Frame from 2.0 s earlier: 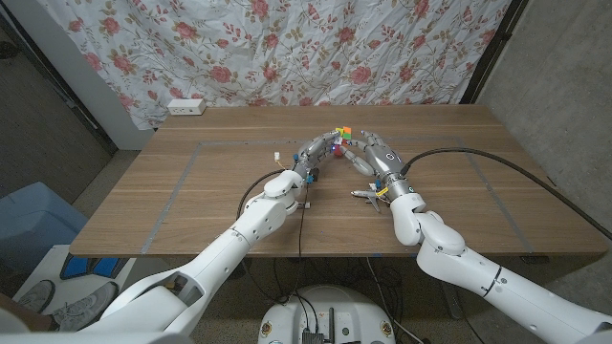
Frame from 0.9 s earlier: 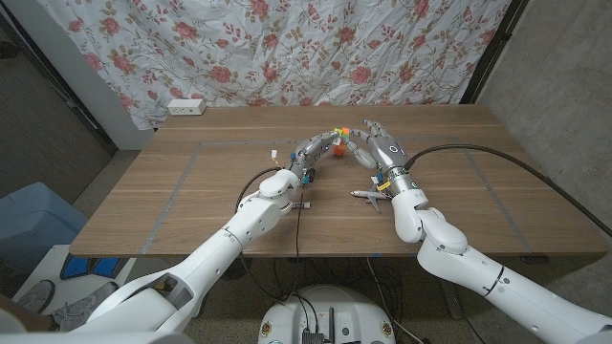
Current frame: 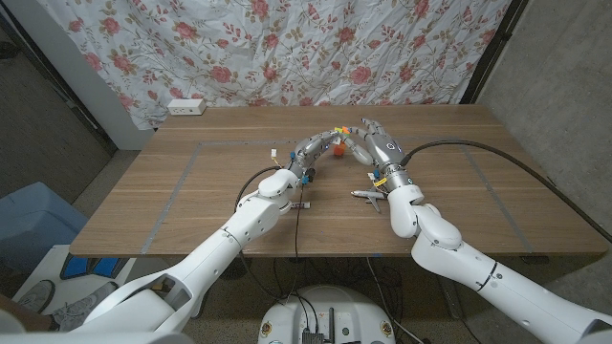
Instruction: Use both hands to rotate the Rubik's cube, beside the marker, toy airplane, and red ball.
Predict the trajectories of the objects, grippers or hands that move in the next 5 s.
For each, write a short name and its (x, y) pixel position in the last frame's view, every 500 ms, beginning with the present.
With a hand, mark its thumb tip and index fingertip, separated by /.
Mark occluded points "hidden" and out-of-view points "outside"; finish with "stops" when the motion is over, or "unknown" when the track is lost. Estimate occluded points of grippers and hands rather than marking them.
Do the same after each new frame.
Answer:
multicolored Rubik's cube: (340, 136) (341, 135) (340, 135) (342, 135) (343, 135) (344, 135) (343, 135) (340, 135) (336, 136) (332, 137) (326, 141)
left robot hand: (336, 136)/(337, 132) (336, 136)/(337, 132) (336, 136)/(336, 131) (336, 137)/(337, 131) (337, 138)/(338, 132) (338, 138)/(339, 132) (337, 137)/(338, 131) (335, 137)/(336, 131) (331, 137)/(332, 131) (327, 138)/(328, 131) (323, 139)/(322, 133)
right robot hand: (341, 135)/(348, 128) (340, 139)/(348, 132) (338, 140)/(347, 135) (337, 141)/(345, 136) (337, 143)/(343, 137) (334, 145)/(343, 139) (335, 148)/(344, 143) (340, 148)/(346, 144) (349, 143)/(350, 139) (358, 138)/(355, 134) (369, 134)/(365, 128)

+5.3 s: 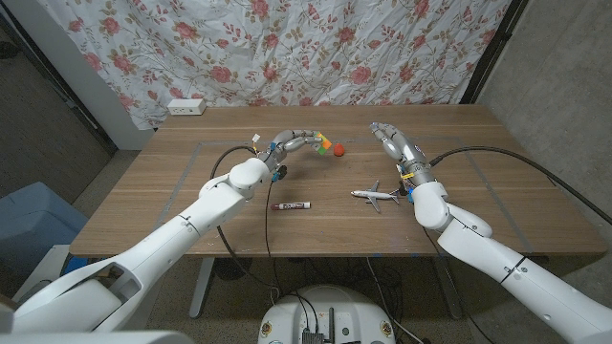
multicolored Rubik's cube: (322, 143) (314, 145) (307, 145) (302, 147) (299, 149) (296, 153) (293, 157) (292, 160) (293, 164) stops
left robot hand: (320, 140)/(318, 134) (315, 142)/(311, 135) (308, 144)/(303, 135) (303, 146)/(299, 136) (298, 148)/(296, 137) (294, 152)/(294, 140) (291, 156)/(294, 144) (290, 159)/(295, 148) (289, 163)/(296, 151) stops
right robot hand: (376, 132)/(371, 125) (388, 136)/(378, 121) (394, 139)/(385, 119) (395, 140)/(392, 118) (395, 140)/(397, 118) (396, 143)/(400, 121) (396, 145)/(402, 125) stops

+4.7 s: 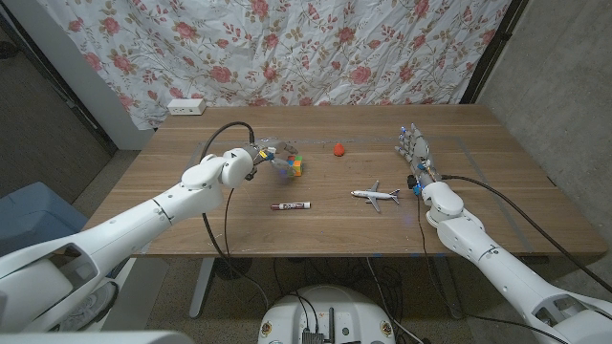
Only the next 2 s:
left robot hand: (289, 165)/(297, 151) (290, 164)/(295, 148) (291, 162)/(292, 144) (289, 154)/(285, 140) (283, 142)/(278, 133)

